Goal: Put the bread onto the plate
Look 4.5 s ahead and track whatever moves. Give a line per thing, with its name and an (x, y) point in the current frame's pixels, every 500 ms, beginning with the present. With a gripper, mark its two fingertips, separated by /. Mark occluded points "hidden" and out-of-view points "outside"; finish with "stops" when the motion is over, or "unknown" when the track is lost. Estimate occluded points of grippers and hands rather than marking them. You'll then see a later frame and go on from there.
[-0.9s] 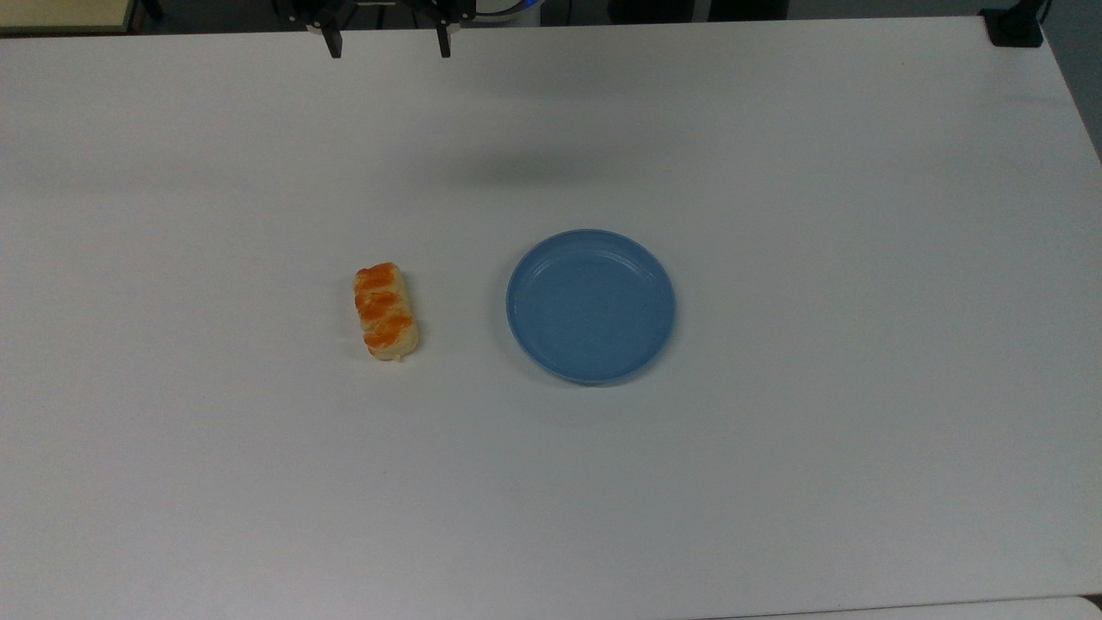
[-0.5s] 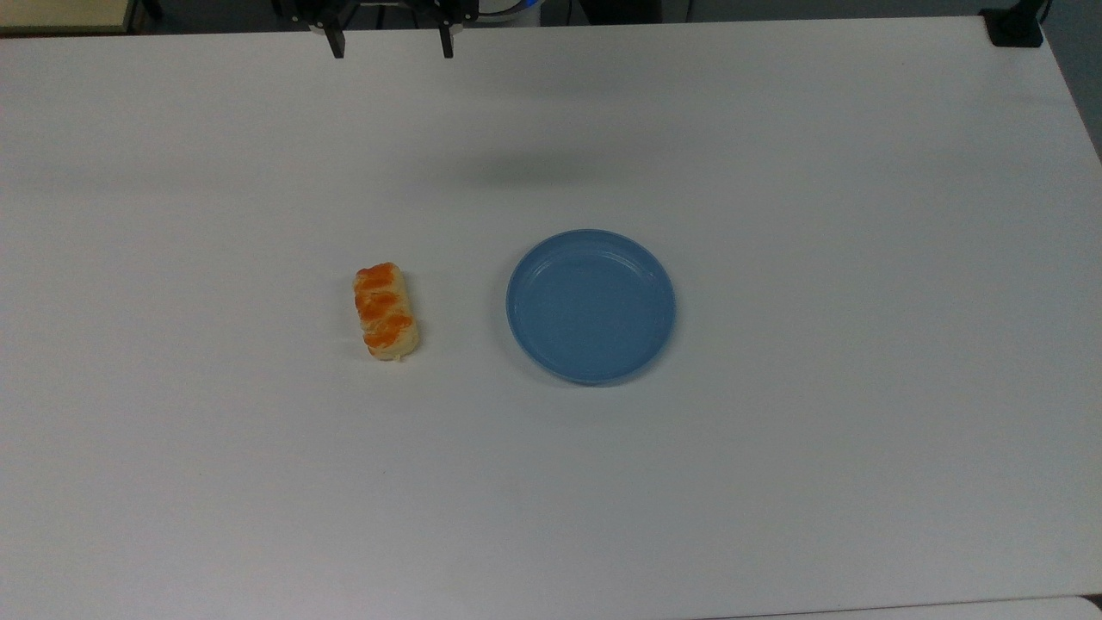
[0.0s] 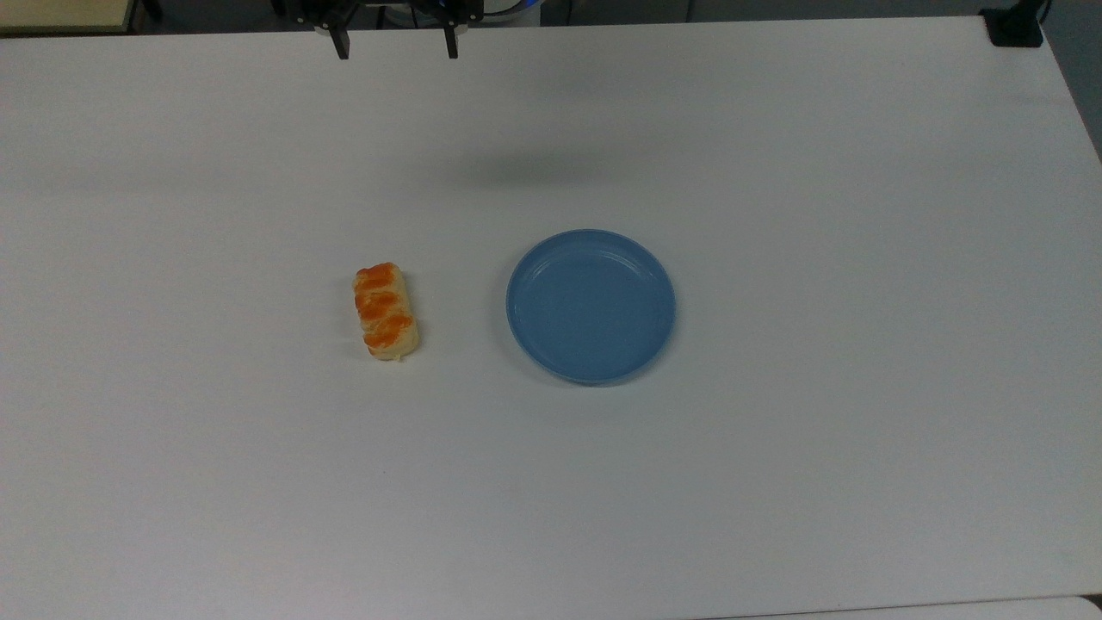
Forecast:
golden bread roll: (386, 312) (386, 312) (386, 312) (386, 312) (384, 313) (416, 311) (511, 301) (582, 296) stops
gripper: (349, 58)/(448, 57) (338, 92)/(437, 93) (305, 203)/(397, 204) (314, 276)/(397, 270) (350, 307)/(422, 298) (374, 304)/(399, 301) (535, 297)/(556, 295) (556, 283)/(612, 276) (532, 226)/(612, 221) (399, 85)/(493, 100)

